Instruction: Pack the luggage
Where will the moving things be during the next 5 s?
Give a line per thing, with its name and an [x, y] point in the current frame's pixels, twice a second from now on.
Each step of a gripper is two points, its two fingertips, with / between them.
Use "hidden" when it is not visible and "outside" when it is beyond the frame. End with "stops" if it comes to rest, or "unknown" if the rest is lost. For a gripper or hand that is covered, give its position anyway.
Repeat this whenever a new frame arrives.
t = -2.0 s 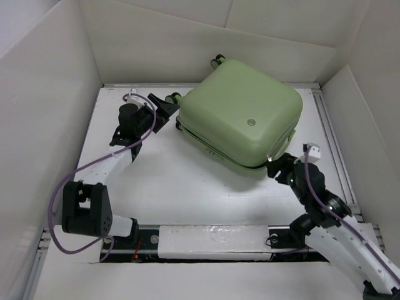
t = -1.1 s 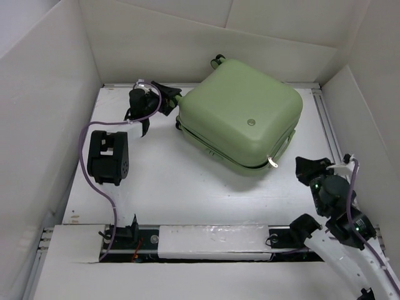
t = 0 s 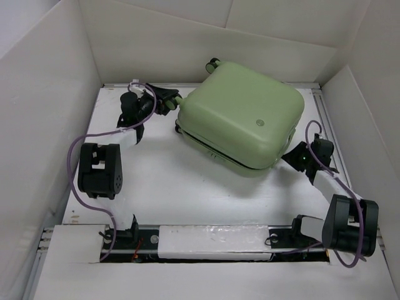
green hard-shell suitcase: [239, 118] [229, 116] [221, 114] [218, 112] stops
robot's left gripper: [177, 99]/[177, 90] [173, 114]/[173, 106] [158, 107]/[158, 98] [157, 103]/[157, 95] [158, 103]/[158, 95] [158, 103]/[158, 94] [157, 103]/[158, 94] [157, 103]/[158, 94] [157, 104]/[157, 95] [135, 99]/[137, 95] [206, 180]/[207, 180]
robot's right gripper: [282, 156]/[285, 159] [273, 158]/[276, 160] [260, 150]/[265, 152] [263, 156]/[270, 156] [260, 156]/[266, 154] [254, 153]/[260, 151] [254, 152]/[259, 150] [254, 153]/[254, 153] [241, 172]/[241, 172] [241, 165]/[241, 165] [254, 158]/[254, 158]

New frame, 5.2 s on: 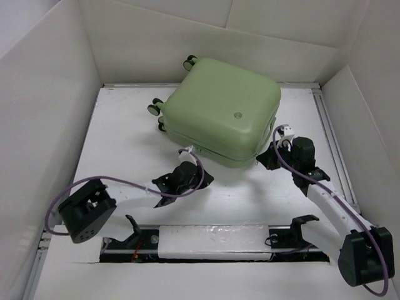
green hard-shell suitcase: [218, 111] [221, 110] [223, 109] [225, 109] [224, 110] [224, 111] [224, 111] [224, 111] [217, 113] [204, 115] [201, 117]
robot's left gripper: [212, 177]/[213, 177] [230, 167]/[231, 166] [235, 167]/[236, 167] [235, 166]/[236, 166] [191, 171]/[199, 165] [152, 112]/[159, 98] [163, 110]/[163, 93] [166, 92]/[165, 79] [160, 100]/[159, 93] [149, 133]/[151, 127] [152, 144]/[158, 140]
robot's right gripper: [257, 156]/[257, 156] [255, 163]/[255, 163] [236, 167]/[236, 167] [225, 163]/[225, 163] [223, 165]/[233, 162] [238, 177]/[248, 174] [241, 181]/[251, 179] [241, 184]/[252, 182] [252, 161]/[252, 161] [260, 131]/[265, 131] [256, 155]/[259, 154]

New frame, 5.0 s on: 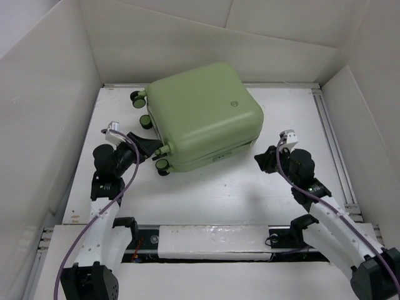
green hard-shell suitcase: [201, 117] [199, 119] [198, 119] [197, 119] [198, 121] [200, 124] [201, 127] stops
robot's left gripper: [152, 144]/[158, 140] [153, 146]/[160, 144] [155, 147]/[162, 146] [155, 150]/[162, 149] [156, 150]/[162, 148] [133, 143]/[141, 139] [160, 157]/[166, 156] stops
robot's right gripper: [255, 156]/[259, 155] [244, 150]/[252, 148] [245, 143]/[252, 141] [251, 139]/[251, 139] [234, 152]/[234, 152] [206, 165]/[206, 165] [226, 162]/[226, 162] [212, 187]/[220, 183] [216, 177]/[225, 173] [218, 172]/[223, 169] [180, 185]/[180, 185]

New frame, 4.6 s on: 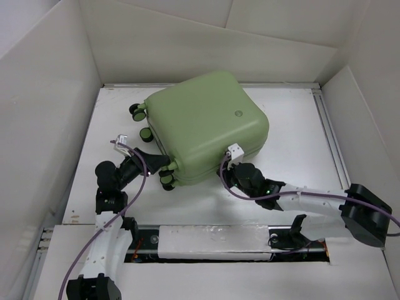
green hard-shell suitcase: [202, 127] [202, 127] [201, 130] [201, 130] [201, 129] [201, 129] [208, 125] [207, 117] stops
robot's left gripper: [163, 156]/[168, 156] [160, 154]/[165, 153] [160, 150]/[168, 149] [139, 127]/[149, 116] [130, 120]/[139, 104] [134, 106]/[136, 101] [162, 104]/[163, 103] [179, 147]/[180, 146] [145, 139]/[158, 126] [133, 126]/[138, 109] [140, 124]/[143, 111]
robot's right gripper: [218, 171]/[218, 170] [171, 182]/[171, 182] [187, 198]/[202, 190] [225, 174]/[240, 170] [228, 189]/[242, 181] [228, 190]/[241, 182] [240, 168]/[241, 167] [249, 125]/[254, 124] [244, 171]/[253, 166] [233, 187]/[243, 180] [230, 189]/[244, 178]

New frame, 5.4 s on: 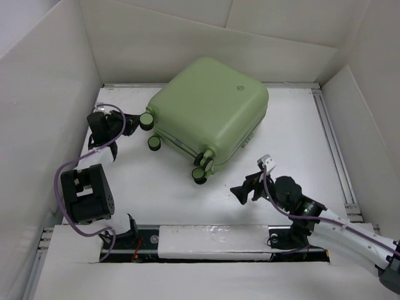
green hard-shell suitcase: [206, 115] [206, 115] [206, 115] [207, 115] [208, 116] [214, 115] [219, 112] [221, 111] [221, 111] [220, 110] [225, 112]
robot's left gripper: [142, 117]/[143, 116] [168, 134]/[168, 133] [160, 139]/[166, 134] [200, 157]/[215, 159] [223, 166]/[236, 169] [238, 162]/[247, 164] [242, 149]/[263, 152] [156, 143]/[175, 134] [161, 145]/[180, 137] [168, 138]/[181, 133] [173, 139]/[186, 135]
robot's right gripper: [231, 188]/[245, 177] [234, 183]/[237, 181] [232, 183]/[242, 176] [236, 181]/[237, 180] [236, 182]/[240, 179] [239, 178]/[246, 175] [240, 177]/[250, 173] [246, 166]/[261, 162] [245, 160]/[255, 156] [245, 157]/[253, 154] [252, 154]/[252, 154]

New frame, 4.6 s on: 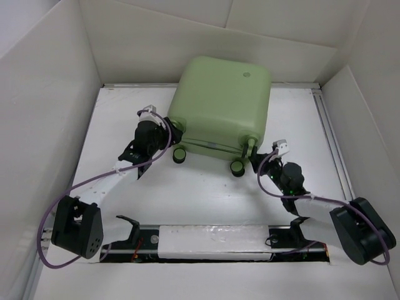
green hard-shell suitcase: [220, 110] [227, 113] [242, 121] [240, 128] [237, 130] [237, 131] [237, 127] [239, 121] stops
robot's left gripper: [168, 137]/[181, 132] [178, 141]/[190, 138] [208, 160]/[220, 159] [208, 167]/[219, 167] [191, 156]/[205, 155] [199, 146]/[215, 147] [206, 154]/[210, 154] [202, 173]/[210, 175] [213, 189]/[226, 192] [216, 178]/[225, 179] [228, 175]/[241, 177]
robot's right gripper: [248, 155]/[252, 154] [255, 155]/[255, 155] [238, 167]/[238, 167] [201, 174]/[201, 174] [208, 186]/[220, 180] [255, 175]/[255, 175] [271, 161]/[271, 161] [288, 128]/[295, 129] [256, 160]/[264, 157] [248, 178]/[248, 178] [233, 178]/[238, 174]

